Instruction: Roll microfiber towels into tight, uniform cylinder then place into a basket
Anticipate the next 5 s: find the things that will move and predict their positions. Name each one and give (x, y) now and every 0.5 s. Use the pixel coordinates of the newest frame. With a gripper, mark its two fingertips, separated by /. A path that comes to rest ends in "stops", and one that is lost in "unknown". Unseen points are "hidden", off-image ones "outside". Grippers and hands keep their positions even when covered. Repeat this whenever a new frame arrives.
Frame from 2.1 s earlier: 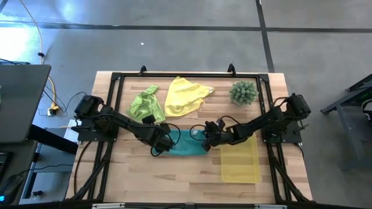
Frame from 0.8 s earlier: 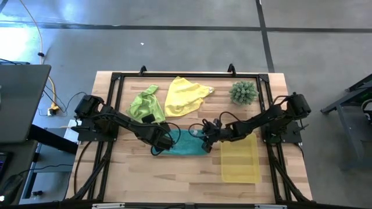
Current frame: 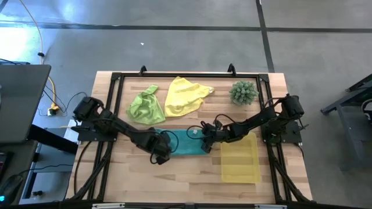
teal microfiber towel: (182, 142) (179, 143) (179, 140) (178, 141) (178, 141) (174, 145) (168, 151) (168, 151) (168, 151) (172, 149) (176, 148)
robot's left gripper: (161, 145)/(162, 148) (155, 144)/(156, 147) (160, 128)/(160, 131) (174, 140)/(176, 144) (185, 151)/(186, 154) (174, 166)/(175, 169) (165, 163)/(165, 167) (163, 159)/(164, 162) (163, 160)/(164, 163) (164, 158)/(165, 161) (169, 154)/(169, 157)
robot's right gripper: (200, 138)/(202, 134) (199, 144)/(201, 140) (197, 154)/(198, 149) (196, 140)/(196, 135) (199, 143)/(197, 138) (197, 145)/(195, 140) (189, 149)/(188, 143) (176, 144)/(175, 138) (169, 135)/(169, 130) (176, 134)/(176, 130) (188, 132)/(188, 127)

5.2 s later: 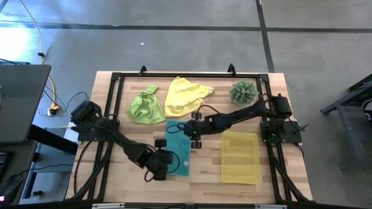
teal microfiber towel: (177, 147) (177, 147) (177, 147) (177, 147) (177, 147) (177, 147) (177, 147) (177, 147) (177, 148) (175, 149) (170, 150)
robot's left gripper: (171, 157)/(171, 161) (151, 156)/(150, 160) (146, 141)/(146, 145) (159, 157)/(158, 161) (160, 164)/(158, 168) (165, 165)/(162, 170) (167, 166)/(163, 170) (166, 166)/(163, 171) (165, 167)/(163, 171) (163, 172)/(163, 173) (163, 175)/(163, 175)
robot's right gripper: (187, 135)/(187, 130) (198, 154)/(198, 148) (205, 147)/(206, 141) (191, 155)/(190, 149) (188, 165)/(187, 159) (190, 174)/(188, 168) (191, 175)/(189, 169) (189, 172)/(186, 167) (188, 171)/(188, 171) (188, 171)/(188, 171) (183, 169)/(183, 169)

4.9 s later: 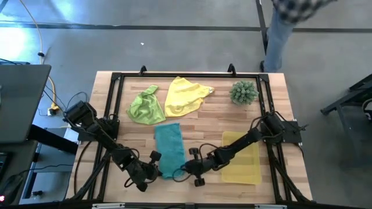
robot's left gripper: (163, 175)/(163, 175) (161, 173)/(161, 173) (159, 169)/(159, 169) (157, 165)/(157, 165) (157, 165)/(157, 165) (157, 165)/(157, 165) (157, 165)/(157, 165) (156, 164)/(156, 168) (162, 168)/(162, 172) (159, 165)/(159, 169) (161, 168)/(160, 172)
robot's right gripper: (185, 170)/(185, 170) (182, 171)/(182, 171) (181, 168)/(181, 168) (183, 164)/(183, 164) (182, 166)/(183, 163) (178, 165)/(178, 162) stops

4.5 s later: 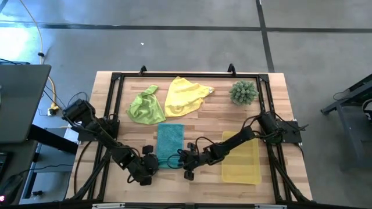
teal microfiber towel: (170, 146) (170, 146) (170, 146) (170, 146) (170, 146) (170, 146) (169, 146) (166, 148) (163, 145) (161, 140) (161, 140)
robot's left gripper: (159, 165)/(159, 169) (161, 168)/(160, 172) (160, 162)/(159, 169) (159, 163)/(158, 170) (159, 162)/(158, 169) (159, 162)/(158, 169) (159, 163)/(159, 167) (157, 167)/(157, 168) (154, 165)/(154, 166) (155, 159)/(155, 159) (155, 160)/(155, 161)
robot's right gripper: (179, 165)/(179, 162) (179, 166)/(179, 162) (179, 166)/(179, 162) (180, 165)/(181, 162) (179, 170)/(178, 165) (178, 170)/(177, 163) (179, 165)/(179, 163) (177, 168)/(177, 168) (173, 163)/(173, 162) (173, 153)/(173, 152) (175, 161)/(174, 157)

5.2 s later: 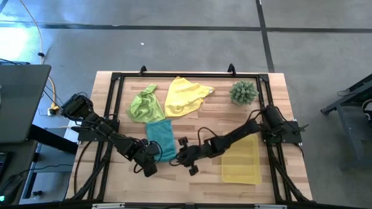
robot's right gripper: (175, 160)/(174, 156) (175, 159)/(173, 152) (175, 159)/(173, 156) (174, 164)/(174, 164) (174, 160)/(174, 160) (178, 162)/(179, 158) (175, 168)/(174, 163) (174, 166)/(173, 162) (172, 162)/(171, 157) (175, 160)/(173, 154) (181, 159)/(179, 153)

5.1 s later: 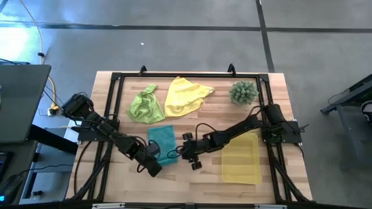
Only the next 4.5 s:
robot's left gripper: (156, 165)/(156, 166) (156, 165)/(156, 165) (156, 165)/(156, 165) (158, 165)/(159, 165) (151, 157)/(151, 161) (152, 162)/(152, 168) (157, 158)/(156, 166) (158, 159)/(157, 168) (158, 161)/(158, 163) (160, 167)/(160, 168)
robot's right gripper: (182, 159)/(180, 152) (174, 166)/(172, 160) (174, 163)/(173, 157) (176, 160)/(176, 160) (176, 161)/(176, 160) (177, 162)/(177, 162) (177, 162)/(177, 162) (177, 162)/(177, 162) (177, 163)/(177, 161) (183, 164)/(182, 161)

